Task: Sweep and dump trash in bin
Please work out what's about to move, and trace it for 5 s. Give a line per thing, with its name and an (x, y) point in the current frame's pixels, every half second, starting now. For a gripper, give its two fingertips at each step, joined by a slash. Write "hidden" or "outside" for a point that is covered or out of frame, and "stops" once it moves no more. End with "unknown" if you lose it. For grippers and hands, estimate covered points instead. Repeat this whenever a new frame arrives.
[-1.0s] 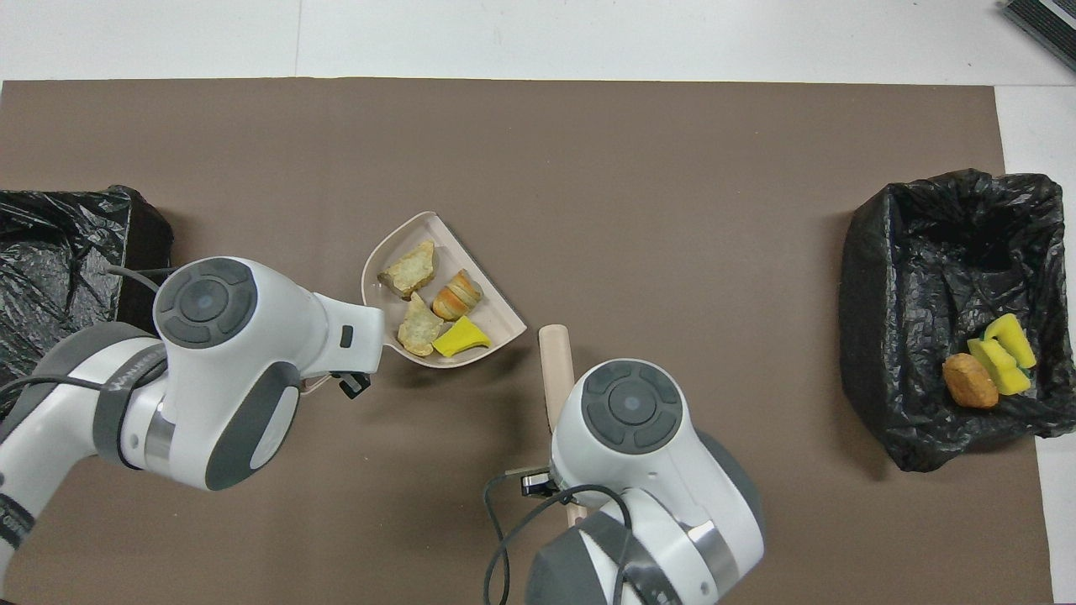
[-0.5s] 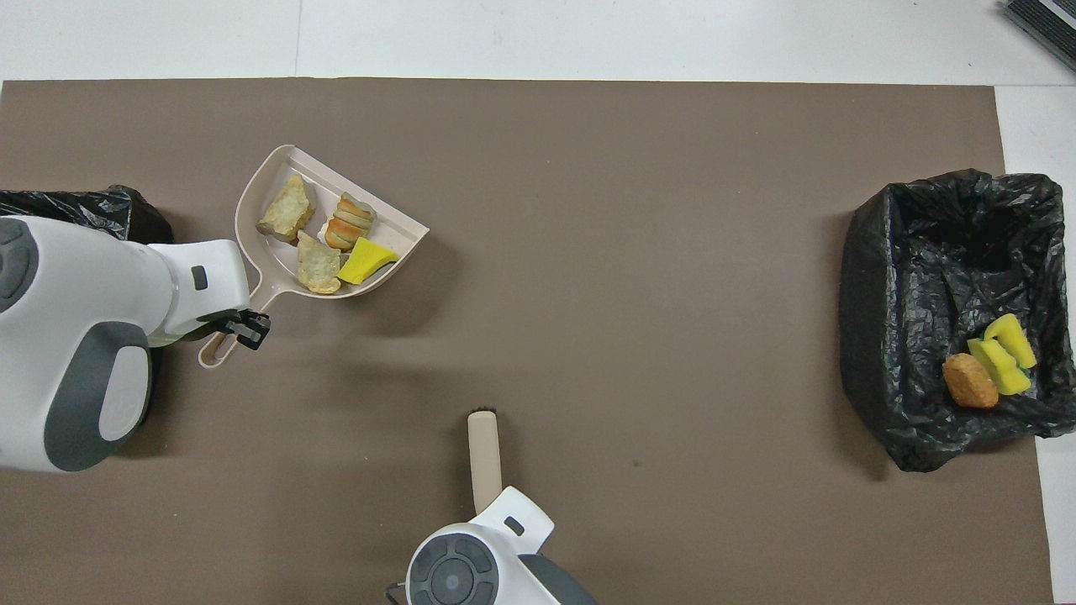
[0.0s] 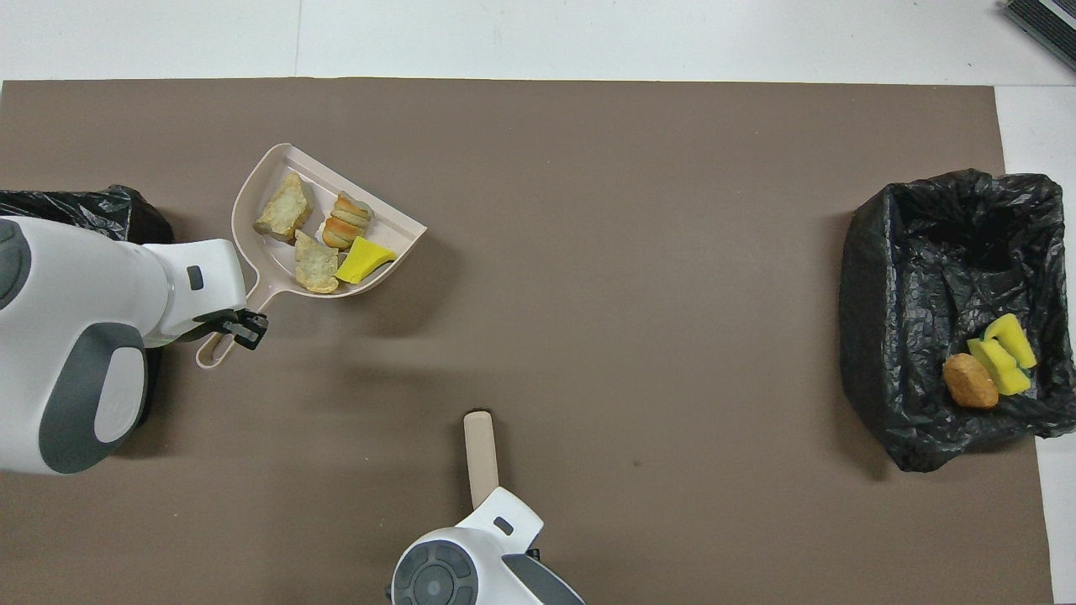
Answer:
beige dustpan: (313, 235) (171, 226) (58, 280) (9, 336) (3, 381) (3, 394) (4, 365) (27, 299) (104, 232) (247, 219) (437, 221)
crusty bread chunk: (282, 205) (139, 199) (17, 245) hidden hidden hidden (17, 274) (19, 272) hidden hidden (19, 272)
striped croissant piece: (346, 220) (208, 203) (82, 259) (27, 314) (25, 347) (27, 345) (39, 334) (47, 338) (47, 338) (47, 338) hidden
pale bread piece: (314, 262) (180, 252) (44, 310) (2, 360) (5, 396) (7, 384) (31, 336) (69, 301) (69, 301) (69, 301) hidden
yellow sponge wedge: (365, 259) (233, 238) (98, 298) (40, 352) (51, 379) (53, 374) (64, 355) (81, 350) (81, 350) (81, 350) hidden
robot's left gripper: (242, 320)/(222, 310) (117, 321)/(94, 315) outside outside outside outside outside outside (85, 313)/(56, 304) (328, 293)/(302, 291) (492, 307)/(469, 308)
robot's right gripper: (513, 554)/(474, 560) (524, 511)/(454, 516) (599, 440)/(520, 445) (716, 357)/(635, 368) (872, 293)/(787, 307) (977, 274)/(885, 281) (1018, 273)/(925, 274) (1015, 277)/(922, 279) (1016, 301)/(923, 303) stops

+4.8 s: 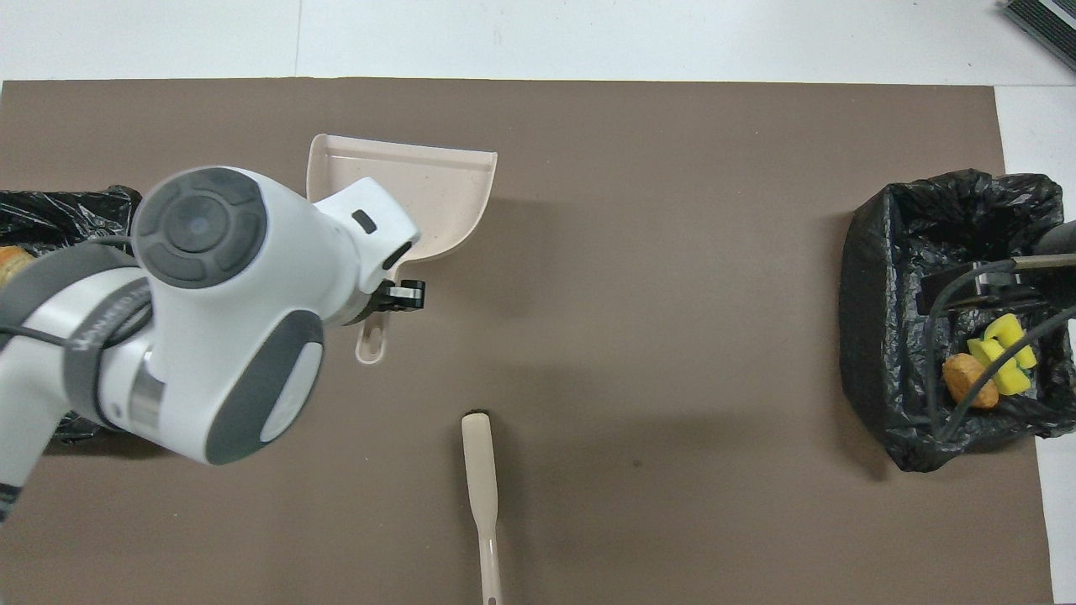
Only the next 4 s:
beige dustpan: (397, 212) (506, 237) (534, 252) stops
robot's left gripper: (424, 299)/(399, 298) (527, 320)/(506, 320) (541, 330)/(518, 330) (523, 306)/(460, 311) (379, 272)/(310, 285) (223, 277)/(147, 283) (117, 291)/(26, 287) (86, 308)/outside (28, 354)/outside

